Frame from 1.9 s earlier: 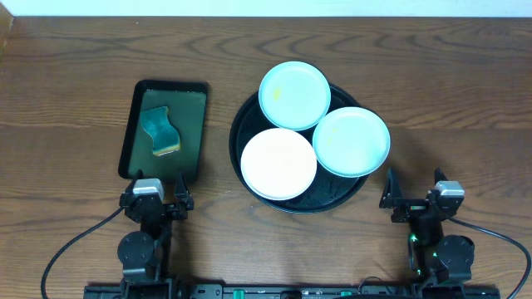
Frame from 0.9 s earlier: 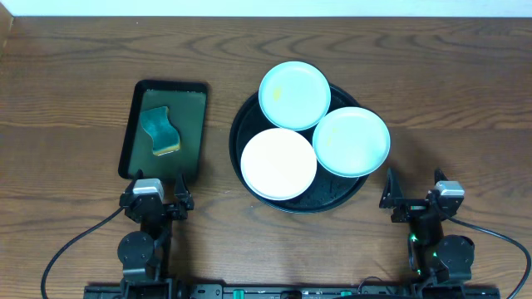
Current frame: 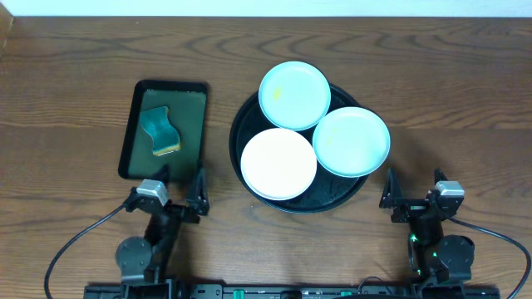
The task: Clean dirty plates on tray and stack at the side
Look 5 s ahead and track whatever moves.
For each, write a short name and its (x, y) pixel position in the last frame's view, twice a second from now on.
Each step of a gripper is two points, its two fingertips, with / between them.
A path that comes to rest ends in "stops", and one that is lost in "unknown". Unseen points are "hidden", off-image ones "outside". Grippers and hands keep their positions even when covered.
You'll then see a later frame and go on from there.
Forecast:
green and yellow sponge: (160, 130) (160, 130) (160, 130) (160, 130) (160, 130) (160, 130) (160, 130) (160, 130) (160, 130) (159, 124) (159, 119)
robot's left gripper: (169, 164)/(202, 170) (144, 150)/(183, 161) (136, 89)/(177, 90) (123, 96)/(163, 80) (134, 123)/(169, 106) (129, 119)/(164, 102) (139, 136)/(172, 120) (145, 134)/(172, 121) (153, 133)/(168, 126) (159, 128)/(161, 127) (148, 93)/(151, 91)

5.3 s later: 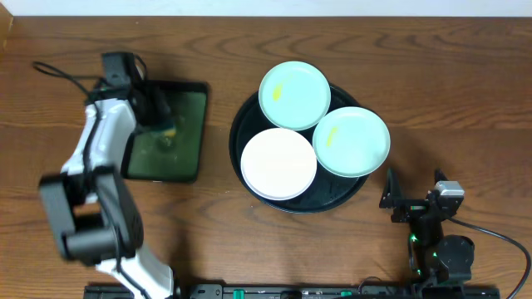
green and yellow sponge: (159, 115) (153, 103) (153, 104) (164, 124) (183, 132) (239, 124) (284, 160) (281, 159) (277, 157) stops
robot's left gripper: (158, 114)/(161, 113) (149, 88)/(152, 86) (164, 136)/(166, 135) (146, 89)/(149, 88) (174, 108)/(177, 107) (255, 137)/(257, 136) (286, 161)/(289, 160) (278, 157)/(280, 156) stops
robot's right gripper: (390, 169)/(433, 169) (390, 169)/(433, 169) (390, 169)/(433, 169) (390, 169)/(433, 169) (390, 169)/(433, 169) (390, 169)/(433, 169) (390, 169)/(433, 169) (408, 181)/(461, 160) (408, 137)/(466, 121) (354, 86)/(377, 78) (314, 120)/(332, 118)

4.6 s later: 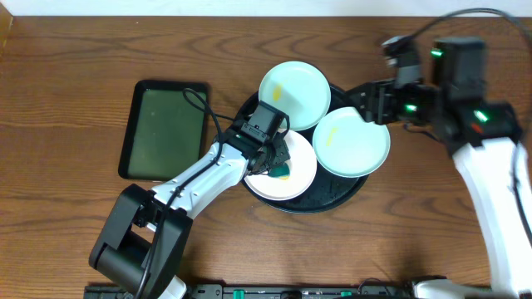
robot's right gripper: (345, 95)/(364, 91) (307, 121)/(322, 117) (299, 137)/(310, 132) (295, 138)/(305, 132) (298, 139)/(307, 133) (299, 143)/(303, 140) stops

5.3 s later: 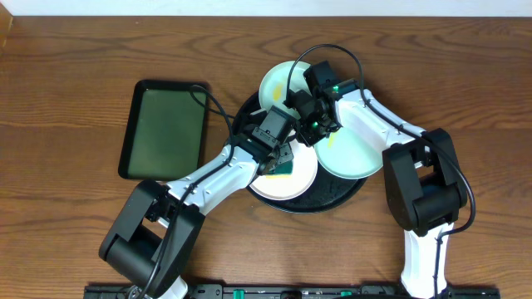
green and yellow sponge: (280, 155) (274, 157) (266, 153) (262, 150) (258, 146) (262, 146) (277, 150) hidden hidden hidden (150, 144)
pale pink plate: (281, 164) (279, 164) (276, 162) (275, 161) (274, 159) (273, 158) (272, 157) (270, 155) (274, 160) hidden hidden
mint green plate: (294, 96) (297, 95) (303, 96) (307, 97) (311, 98) (313, 99) (315, 100) (319, 102) (315, 101) stops
mint green plate: (352, 144) (351, 145) (350, 152) (348, 157) (347, 161) (347, 164) (346, 166) (344, 171) (350, 166) stops
robot's left gripper: (271, 153)/(282, 149) (266, 157)/(268, 156) (259, 147)/(261, 146) (277, 161)/(279, 161) (240, 158)/(242, 157) (257, 133)/(259, 133) (267, 146)/(268, 145) (239, 145)/(240, 144) (215, 120)/(217, 119) (179, 124)/(180, 123) (146, 134)/(148, 133)
robot's right gripper: (298, 140)/(302, 138) (300, 139)/(300, 139) (299, 138)/(299, 138) (299, 138)/(299, 138) (300, 139)/(300, 139) (300, 139)/(300, 139) (300, 140)/(300, 140) (301, 141)/(301, 141) (303, 143)/(303, 143) (308, 109)/(308, 109) (294, 87)/(294, 87)

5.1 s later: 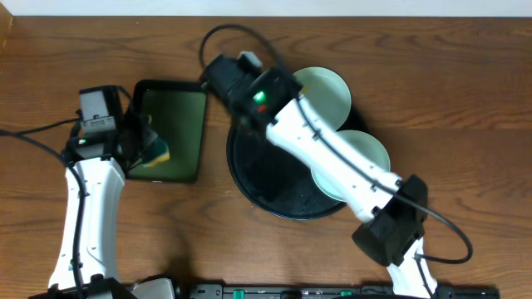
pale pink plate: hidden hidden (261, 125) (320, 116) (378, 107) (412, 103) stops
robot's right gripper: (288, 84)/(288, 84) (284, 78)/(284, 78) (272, 93)/(272, 93) (357, 68)/(357, 68) (445, 81)/(445, 81) (442, 95)/(458, 101) (380, 65)/(407, 68) (327, 100)/(350, 108) (329, 113)/(348, 125) (327, 111)/(343, 121) (315, 124)/(331, 133)

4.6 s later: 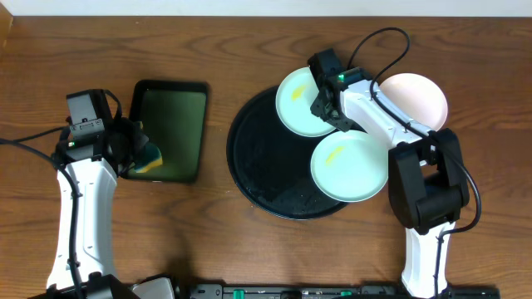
green and yellow sponge: (143, 148) (143, 148) (143, 148) (175, 143) (189, 133) (178, 122) (170, 133) (169, 126) (168, 119) (167, 112) (216, 122)
mint green plate: (312, 101) (308, 100) (283, 105) (276, 127) (286, 134) (277, 139) stops
mint green plate: (350, 165) (347, 173) (347, 173) (347, 173) (350, 176) stops
robot's left gripper: (131, 143)/(133, 142) (131, 143)/(133, 142) (132, 144)/(133, 142) (169, 135)/(170, 134) (191, 128)/(193, 128) (166, 116)/(167, 115) (159, 129)/(160, 128) (154, 122)/(155, 121) (159, 131)/(160, 131) (152, 107)/(154, 106) (212, 116)/(213, 116)
robot's right gripper: (326, 112)/(342, 121) (316, 123)/(328, 131) (316, 117)/(316, 117) (302, 124)/(302, 124) (324, 125)/(324, 125) (308, 127)/(308, 127) stops

